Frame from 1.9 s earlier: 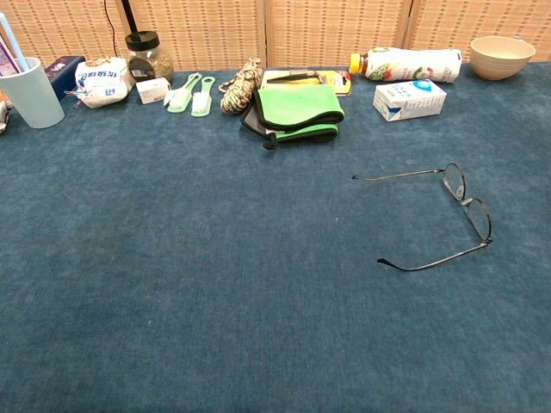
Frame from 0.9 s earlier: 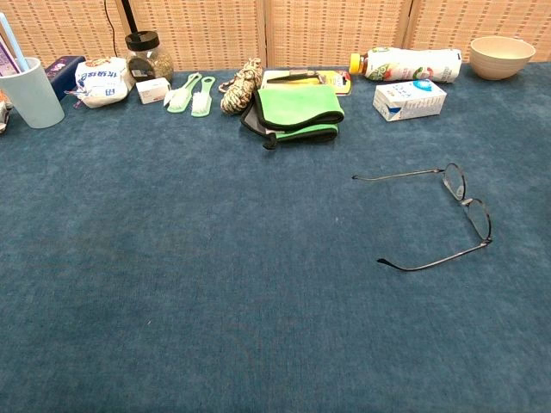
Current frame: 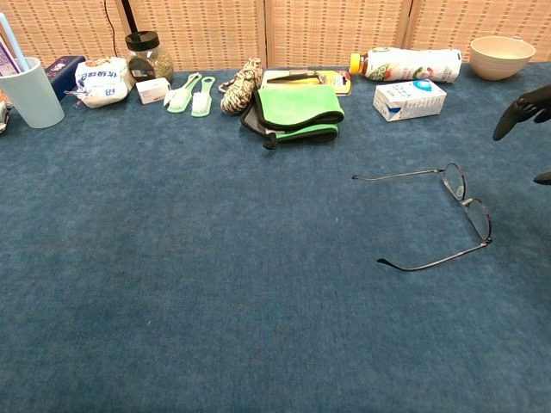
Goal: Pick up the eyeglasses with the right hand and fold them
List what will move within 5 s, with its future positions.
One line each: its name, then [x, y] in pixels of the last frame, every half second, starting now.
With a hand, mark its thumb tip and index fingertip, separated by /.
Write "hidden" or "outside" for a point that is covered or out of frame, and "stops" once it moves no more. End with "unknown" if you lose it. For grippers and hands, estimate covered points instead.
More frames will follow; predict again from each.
thin metal eyeglasses: [437, 214] [438, 214] [437, 213] [414, 219] [403, 220] [403, 220] [406, 220] [421, 218] [434, 217] [439, 217] [439, 217]
right robot hand: [536, 180]/[496, 139] [493, 203]/[458, 169] [486, 204]/[449, 175] [462, 205]/[423, 174] [452, 196]/[403, 151] [447, 219]/[391, 148] [437, 220]/[390, 152] [454, 212]/[408, 146] [467, 202]/[418, 141] [482, 209]/[433, 155] [495, 224]/[447, 174]

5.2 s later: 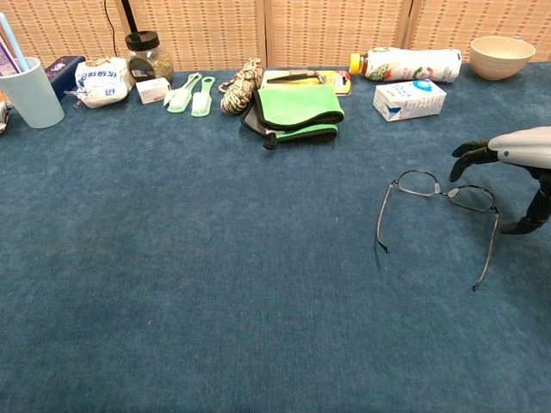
thin metal eyeglasses: [439, 217] [441, 215] [442, 218] [442, 219] [439, 218] [434, 216] [431, 214] [428, 210] [439, 202] stops
right robot hand: [500, 231]/[453, 180] [489, 238]/[446, 191] [494, 233]/[451, 187] [500, 240]/[457, 192] [489, 241]/[451, 197] [472, 231]/[449, 201] [464, 214]/[450, 191] [457, 194]/[449, 175] [440, 176]/[432, 158] [441, 173]/[417, 144] [432, 191]/[393, 142]

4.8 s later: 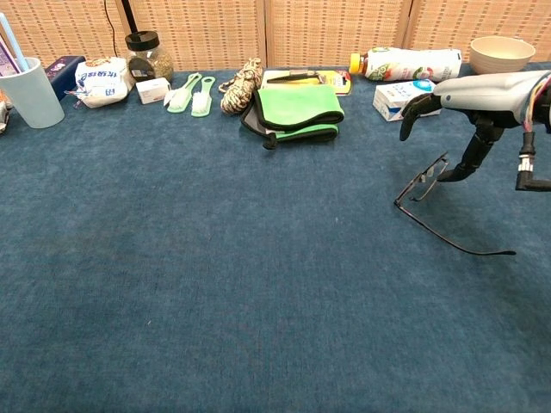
thin metal eyeglasses: [439, 202] [439, 202] [439, 202] [444, 199] [448, 197] [453, 193] [457, 188] [459, 189] [463, 192] [466, 188] [468, 188]
right robot hand: [438, 179]/[403, 139] [422, 210]/[379, 145] [418, 224]/[379, 157] [423, 228]/[388, 162] [429, 229]/[396, 163] [435, 225]/[408, 176] [441, 219]/[415, 175] [443, 215]/[423, 178] [443, 210]/[432, 184] [442, 200]/[440, 182] [448, 200]/[447, 182]

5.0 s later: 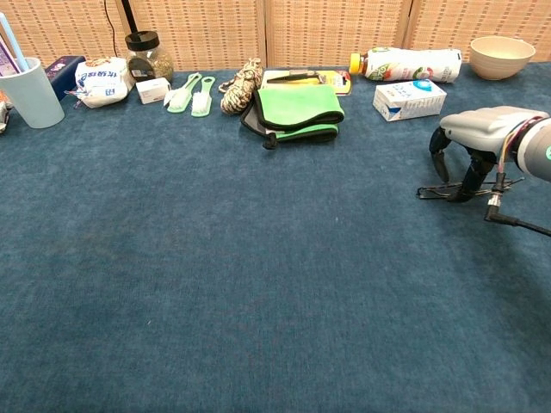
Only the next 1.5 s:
right robot hand: [448, 200]/[447, 182] [477, 195]/[468, 172] [521, 161]/[492, 111] outside

